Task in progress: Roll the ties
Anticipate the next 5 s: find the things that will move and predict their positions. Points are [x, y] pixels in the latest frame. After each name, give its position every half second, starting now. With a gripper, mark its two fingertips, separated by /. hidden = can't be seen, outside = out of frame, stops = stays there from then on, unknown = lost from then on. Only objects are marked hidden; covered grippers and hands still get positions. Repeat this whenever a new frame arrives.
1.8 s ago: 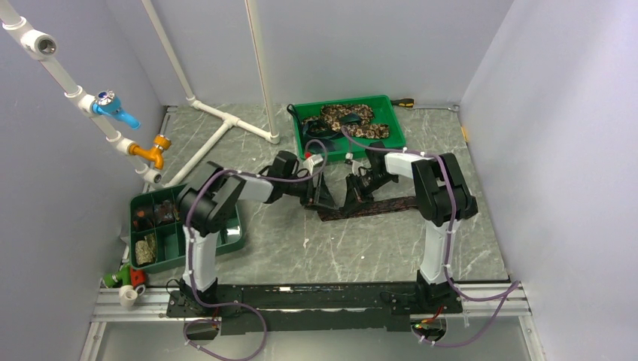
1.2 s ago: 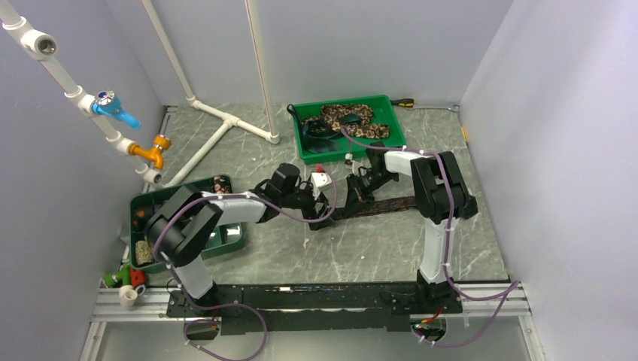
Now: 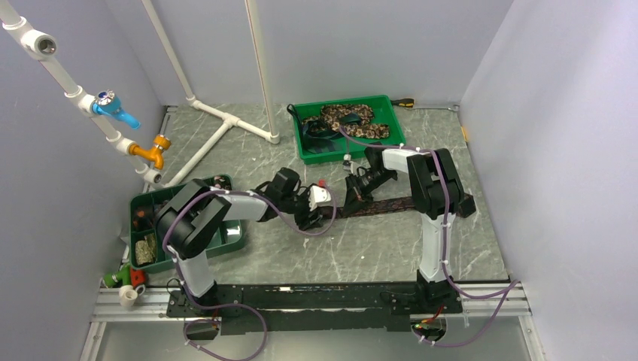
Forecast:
robot's left gripper: [320, 209]/[323, 226] [323, 211]/[324, 219] [342, 208]/[343, 216] [341, 209]/[342, 216] [340, 208]/[341, 214] [339, 206]/[342, 216] [333, 196]/[337, 217] [346, 199]/[347, 218] [339, 211]/[339, 218] [330, 208]/[331, 224] [335, 204]/[336, 226]

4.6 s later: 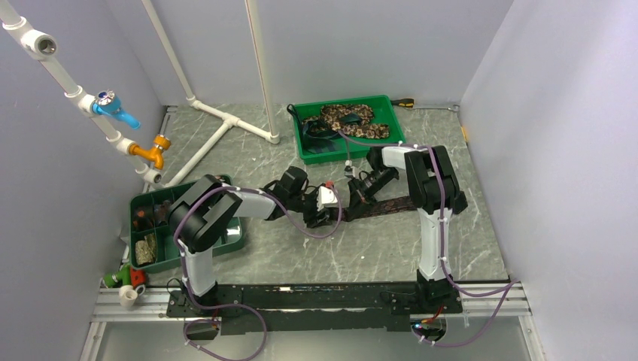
dark patterned tie: [395, 204] [395, 204] [395, 204] [395, 204] [395, 204] [395, 204] [396, 206] [397, 207] [398, 211] [400, 219] [401, 219]
robot's left gripper: [331, 208]/[332, 224] [341, 203]/[342, 222] [342, 213]/[342, 220] [330, 210]/[331, 227] [332, 206]/[333, 217] [345, 207]/[346, 215] [341, 210]/[342, 216] stops
robot's right gripper: [348, 219]/[348, 219] [350, 216]/[350, 216] [346, 215]/[346, 215] [345, 216]/[345, 216] [345, 216]/[345, 216] [345, 216]/[346, 216] [345, 215]/[347, 215] [393, 180]/[400, 182] [416, 214]/[421, 214] [413, 194]/[422, 193] [428, 239]/[434, 238]

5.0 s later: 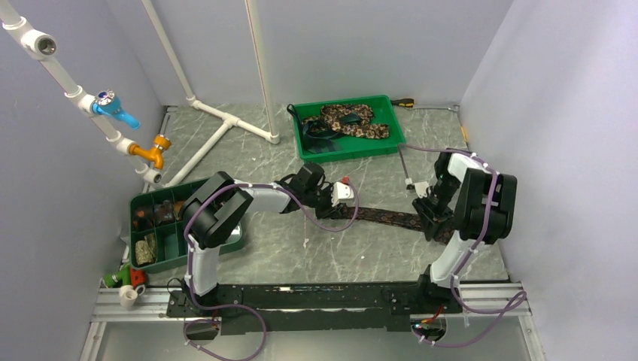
dark patterned tie: [401, 219] [404, 213] [404, 214] [403, 212] stops
robot's right gripper: [428, 239]/[433, 238] [433, 216]/[439, 214] [418, 205]/[422, 203] [424, 227]/[425, 227] [428, 204]/[430, 203] [420, 195]/[422, 194] [416, 192]/[420, 190] [352, 190]/[358, 193] [338, 202]/[344, 204] [343, 208]/[344, 208] [340, 209]/[347, 211]

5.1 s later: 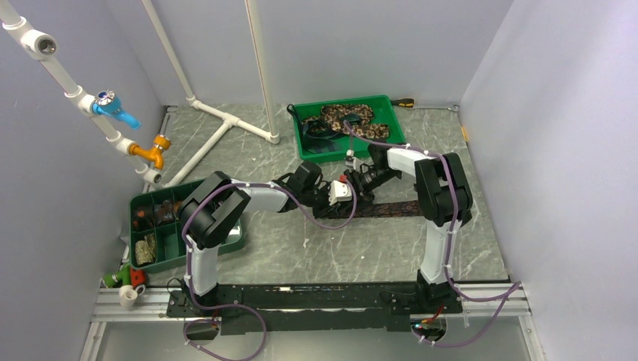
robot's left gripper: [337, 211]/[338, 215] [332, 206]/[334, 222] [328, 205]/[329, 225] [345, 210]/[344, 222] [343, 213]/[343, 218] [342, 213]/[342, 217] [342, 213]/[341, 217] [337, 207]/[337, 222] [330, 204]/[332, 224] [340, 206]/[341, 221] [340, 212]/[340, 217]

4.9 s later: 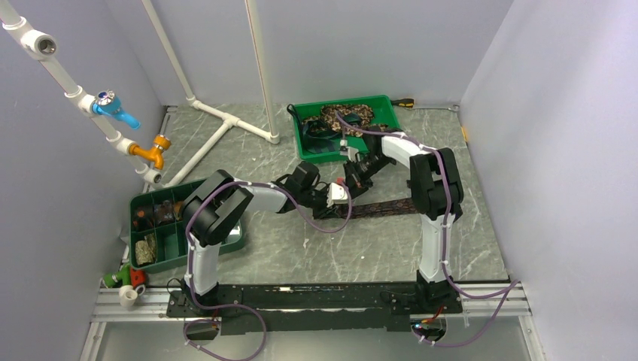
robot's right gripper: [344, 201]/[344, 201] [349, 215]/[349, 215] [349, 216]/[349, 216] [349, 216]/[349, 216] [349, 215]/[350, 215] [351, 205]/[357, 207] stops

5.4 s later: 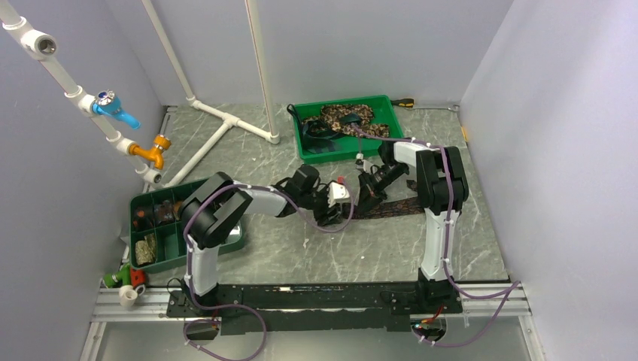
dark patterned tie: [400, 206] [400, 206] [400, 206] [401, 207] [395, 206] [387, 204] [387, 204] [387, 204] [387, 204] [389, 204] [397, 204]
robot's left gripper: [339, 205]/[341, 222] [345, 202]/[347, 220] [354, 209]/[355, 218] [359, 209]/[359, 220] [341, 212]/[342, 220] [336, 210]/[337, 218] [337, 210]/[337, 218] [324, 204]/[326, 224] [347, 205]/[351, 223] [353, 211]/[355, 218] [349, 211]/[350, 217]
robot's right gripper: [357, 213]/[358, 213] [358, 214]/[358, 214] [359, 214]/[359, 214] [362, 215]/[362, 215] [346, 215]/[346, 216] [346, 201]/[352, 204] [342, 208]/[343, 208] [354, 211]/[354, 211] [356, 215]/[356, 215] [356, 213]/[357, 213] [413, 204]/[417, 203]

